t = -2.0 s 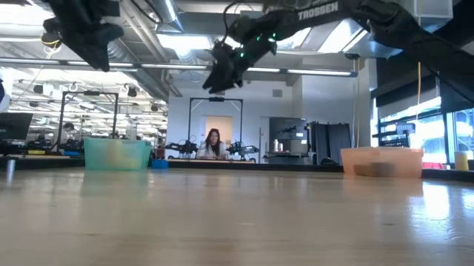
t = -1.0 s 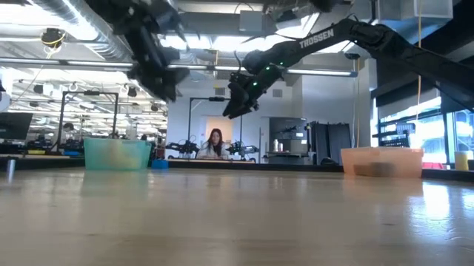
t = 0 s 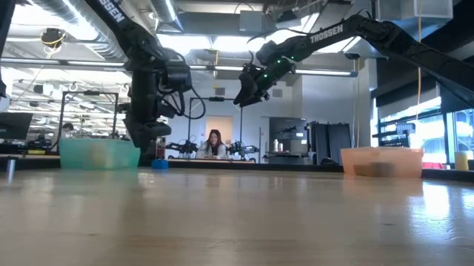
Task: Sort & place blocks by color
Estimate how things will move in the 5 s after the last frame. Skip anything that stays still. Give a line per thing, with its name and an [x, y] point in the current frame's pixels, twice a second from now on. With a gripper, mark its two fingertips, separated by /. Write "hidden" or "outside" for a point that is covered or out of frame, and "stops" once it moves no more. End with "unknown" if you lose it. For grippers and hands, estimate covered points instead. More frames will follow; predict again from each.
robot's left gripper: [138, 147]/[143, 152] [161, 147]/[158, 152] [165, 148]/[161, 152] [168, 147]/[165, 151] [166, 149]/[162, 153] [167, 150]/[163, 153] [168, 150]/[165, 153] [168, 152]/[166, 153] [167, 150]/[165, 151] [166, 157]/[160, 162] [167, 161]/[160, 167]

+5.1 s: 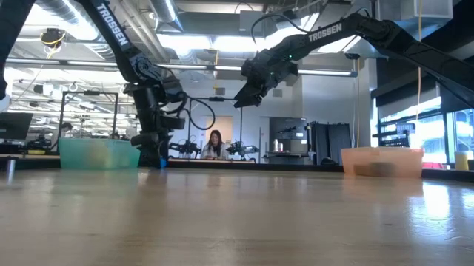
robot's left gripper: [167, 162]/[160, 169] [166, 151]/[162, 160] [147, 150]/[154, 155] [147, 159]/[157, 162] [142, 161]/[151, 166] [146, 161]/[155, 166] [152, 160]/[160, 166] [152, 159]/[160, 166] [150, 161]/[157, 169] [152, 162]/[158, 171] [155, 163]/[162, 172]

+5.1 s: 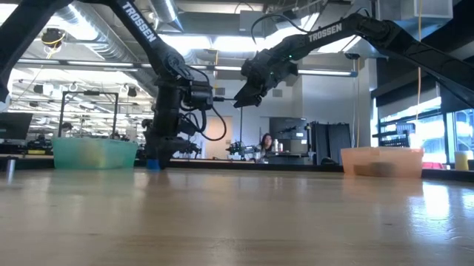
blue block: [154, 164] [157, 164] [160, 165] [164, 165] [165, 165] [167, 165] [169, 165] [169, 166] [168, 165] [167, 165] [173, 161]
robot's left gripper: [156, 163]/[163, 172] [168, 160]/[174, 168] [166, 158]/[168, 164] [165, 167]/[166, 173] [166, 169]/[166, 174] [168, 171]/[168, 173] [172, 171]/[171, 173] [173, 169]/[173, 169] [173, 172]/[170, 173] [172, 173]/[170, 173] [177, 169]/[175, 169]

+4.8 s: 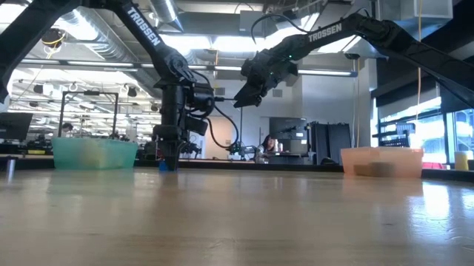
blue block: [167, 165] [181, 147] [185, 125] [176, 122] [171, 121] [178, 111] [187, 103] [187, 101] [185, 94] [184, 91] [185, 89]
robot's left gripper: [173, 172]/[171, 173] [191, 153]/[189, 152] [200, 124]/[199, 122] [177, 127]/[176, 124] [171, 129]/[172, 126] [187, 113]/[188, 105] [197, 104]/[197, 95] [196, 101]/[195, 92] [195, 94]/[195, 84] [195, 91]/[194, 81] [195, 88]/[194, 78]
robot's right gripper: [235, 98]/[234, 105] [235, 98]/[234, 105] [234, 97]/[233, 104] [236, 108]/[238, 111] [235, 106]/[234, 109] [219, 100]/[213, 98] [203, 92]/[196, 89] [198, 90]/[191, 87] [195, 89]/[189, 86] stops

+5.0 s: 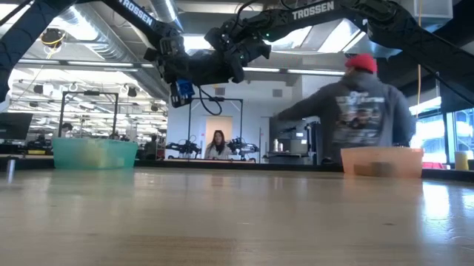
blue block: [185, 89] [180, 90] [179, 88] [178, 88] [177, 87] [178, 88] [189, 91] [218, 83] [252, 59] [251, 56] [244, 69]
robot's left gripper: [195, 88]/[194, 78] [190, 91]/[189, 82] [189, 90]/[188, 80] [187, 92]/[186, 83] [189, 88]/[188, 78] [186, 88]/[185, 78] [192, 90]/[191, 80] [227, 92]/[226, 84] [261, 54]/[259, 47] [259, 47]/[256, 40] [253, 66]/[251, 58]
robot's right gripper: [194, 87]/[187, 85] [193, 93]/[188, 92] [192, 91]/[187, 90] [190, 86]/[184, 84] [187, 79]/[181, 79] [189, 79]/[183, 79] [225, 64]/[218, 69] [271, 62]/[265, 71] [290, 69]/[286, 80] [279, 66]/[272, 75] [260, 63]/[251, 68]

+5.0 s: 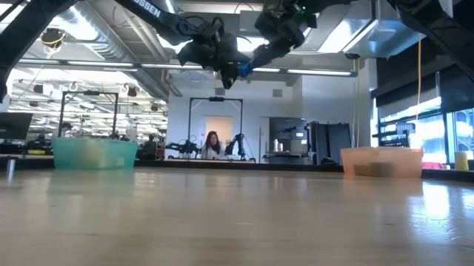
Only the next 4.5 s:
blue block: [244, 69] [245, 68] [242, 65] [239, 66] [238, 66] [237, 65] [236, 70] [242, 81] [254, 90] [277, 97]
robot's left gripper: [253, 66]/[251, 58] [254, 65]/[252, 56] [251, 60]/[248, 51] [249, 58]/[246, 49] [249, 57]/[245, 48] [246, 56]/[243, 47] [246, 60]/[242, 48] [240, 69]/[238, 56] [221, 101]/[222, 93] [207, 113]/[209, 106]
robot's right gripper: [260, 63]/[251, 68] [248, 61]/[239, 64] [247, 60]/[238, 63] [242, 65]/[234, 68] [238, 69]/[229, 72] [235, 70]/[230, 72] [235, 71]/[231, 72] [240, 82]/[237, 83] [249, 92]/[247, 92] [273, 103]/[272, 103]

